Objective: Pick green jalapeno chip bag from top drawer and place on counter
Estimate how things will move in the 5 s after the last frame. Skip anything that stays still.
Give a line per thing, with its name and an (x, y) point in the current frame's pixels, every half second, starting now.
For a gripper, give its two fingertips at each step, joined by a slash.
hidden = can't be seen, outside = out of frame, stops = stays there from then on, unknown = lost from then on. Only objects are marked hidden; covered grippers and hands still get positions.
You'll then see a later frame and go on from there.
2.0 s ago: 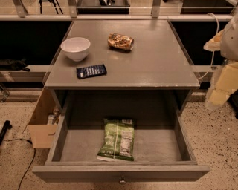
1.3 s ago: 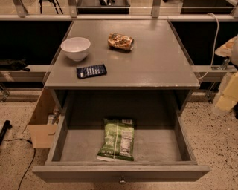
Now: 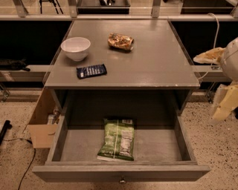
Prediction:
robot gripper: (194, 60)/(213, 122) (193, 63)/(210, 127) (192, 67)/(208, 132) (172, 73)/(186, 137) (156, 77)/(172, 138) (151, 80)/(167, 140) (156, 85)/(170, 143) (142, 89)/(155, 142) (137, 90)/(149, 141) (133, 91)/(146, 141) (122, 94)/(138, 141)

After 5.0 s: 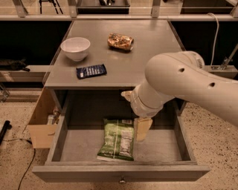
robot gripper: (122, 94)/(138, 141) (116, 99)/(137, 144) (114, 99)/(136, 144) (106, 101)/(134, 144) (102, 102)/(133, 142) (105, 105)/(136, 145) (112, 109)/(141, 147) (110, 109)/(139, 147) (108, 107)/(137, 142) (109, 105)/(137, 138) (116, 105)/(143, 140)

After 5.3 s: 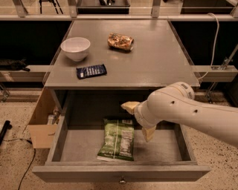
robot gripper: (121, 106)/(147, 141) (118, 105)/(145, 140) (115, 105)/(142, 138) (112, 109)/(140, 141) (109, 115)/(137, 147) (111, 113)/(139, 146) (113, 115)/(138, 150) (108, 121)/(134, 152) (107, 124)/(133, 152) (109, 126)/(132, 151) (110, 128)/(132, 150)

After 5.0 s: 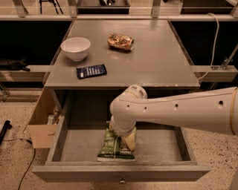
green jalapeno chip bag: (118, 142) (119, 141) (119, 141) (128, 133) (145, 125) (156, 109) (181, 88) (179, 82) (174, 67) (169, 52) (167, 44)
robot gripper: (110, 128)/(132, 150) (116, 134)/(129, 146) (118, 136)/(128, 144) (127, 128)/(136, 137) (143, 119)/(153, 130) (157, 101)/(165, 117) (186, 76)/(194, 96) (183, 71)/(192, 91) (177, 56)/(186, 75) (171, 41)/(180, 59) (169, 32)/(178, 51)

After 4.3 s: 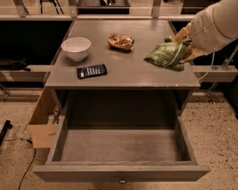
green jalapeno chip bag: (170, 54) (168, 46) (166, 38) (161, 40) (163, 39) (166, 39) (165, 42) (163, 47) (158, 48) (152, 51) (147, 56)
robot gripper: (171, 44)/(181, 62) (170, 35)/(179, 53) (168, 26)/(177, 45) (164, 27)/(172, 46) (165, 27)/(173, 45) (167, 27)/(174, 43) (167, 32)/(173, 47) (166, 37)/(170, 53) (161, 39)/(165, 54) (155, 41)/(159, 57) (151, 45)/(155, 60)

